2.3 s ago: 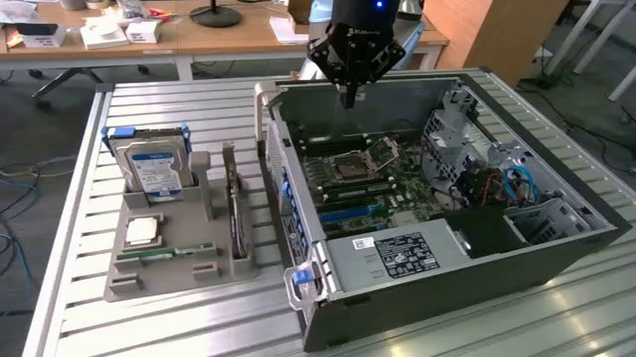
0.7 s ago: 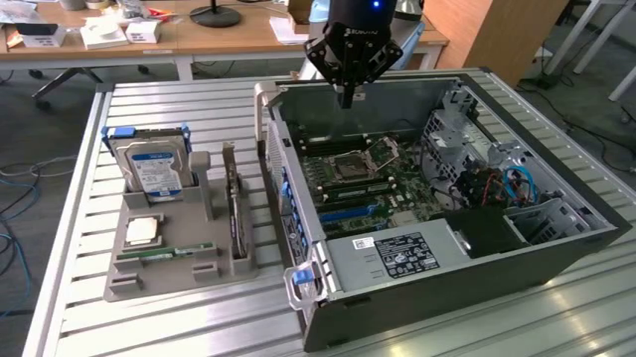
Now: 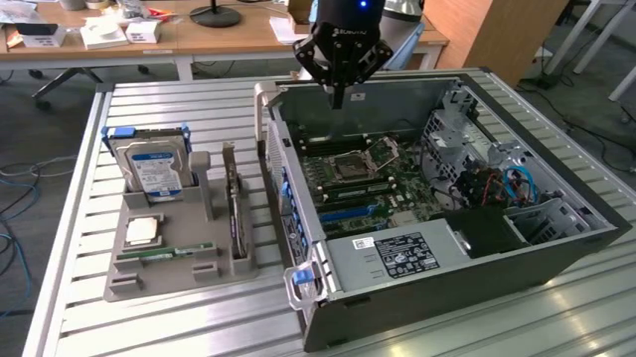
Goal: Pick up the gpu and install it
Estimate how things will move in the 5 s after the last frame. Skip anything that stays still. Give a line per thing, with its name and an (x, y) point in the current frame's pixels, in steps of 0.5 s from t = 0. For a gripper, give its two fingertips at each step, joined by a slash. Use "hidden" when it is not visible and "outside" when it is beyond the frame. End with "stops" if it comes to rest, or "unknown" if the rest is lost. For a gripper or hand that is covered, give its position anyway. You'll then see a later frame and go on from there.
gripper: (335, 104)/(334, 104) (326, 105)/(326, 105) (316, 105)/(316, 105) (307, 106)/(306, 106) (297, 107)/(296, 107) (286, 108)/(286, 108) (276, 109)/(276, 109) (267, 110)/(267, 110) (258, 110)/(257, 110) (248, 111)/(248, 111) (241, 112)/(241, 112)

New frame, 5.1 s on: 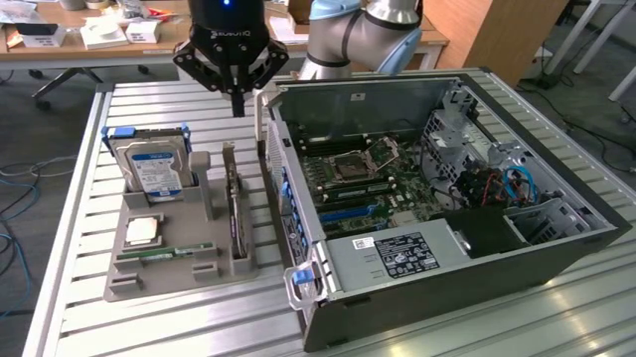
gripper: (240, 112)/(239, 112) (232, 113)/(231, 113) (226, 113)/(225, 113) (225, 113)/(225, 113) (225, 114)/(224, 114) (225, 117)/(225, 117) (225, 121)/(225, 121) (226, 126)/(225, 126) (226, 130)/(226, 130) stops

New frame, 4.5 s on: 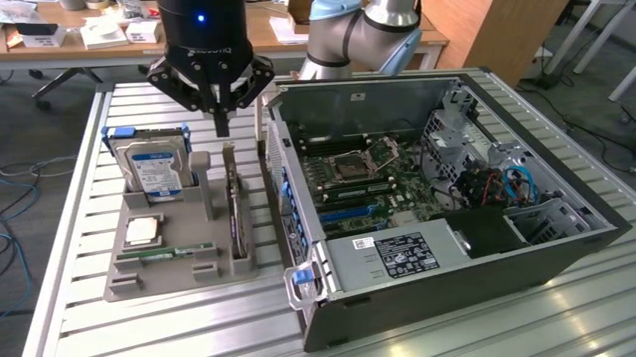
gripper: (224, 132)/(224, 132) (222, 132)/(222, 132) (222, 132)/(222, 132) (222, 132)/(222, 132) (226, 132)/(218, 132) (233, 131)/(211, 132) (233, 131)/(211, 132) (236, 130)/(208, 132) (236, 135)/(209, 137) (237, 140)/(210, 142) (237, 145)/(211, 147)

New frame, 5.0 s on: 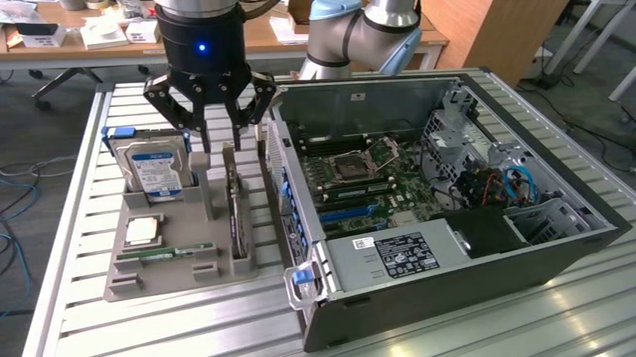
gripper: (237, 145)/(211, 147) (238, 150)/(212, 152) (239, 155)/(213, 157) (239, 159)/(213, 161) (239, 163)/(214, 165) (240, 166)/(215, 168) (240, 167)/(215, 170) (240, 168)/(215, 170) (240, 170)/(215, 173) stops

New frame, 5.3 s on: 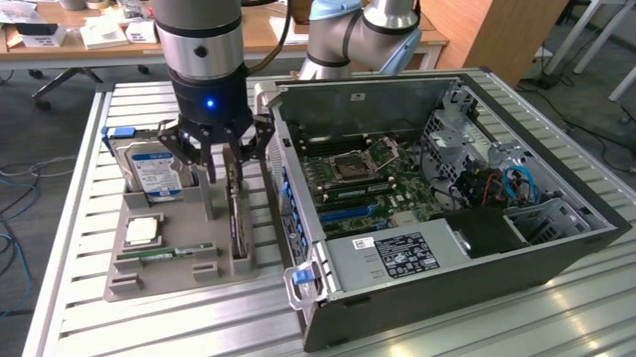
gripper: (240, 174)/(216, 177) (241, 175)/(216, 178) (241, 178)/(217, 180) (241, 181)/(218, 183) (241, 184)/(218, 186) (242, 186)/(218, 188) (242, 188)/(219, 190) (242, 188)/(219, 191) stops

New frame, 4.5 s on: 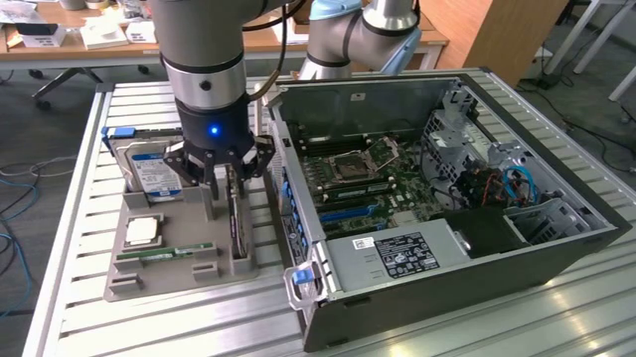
gripper: (242, 191)/(219, 193) (243, 193)/(219, 196) (243, 194)/(220, 197) (243, 198)/(220, 200) (243, 199)/(220, 201) (244, 199)/(221, 202) (245, 203)/(222, 205) (245, 206)/(223, 209) stops

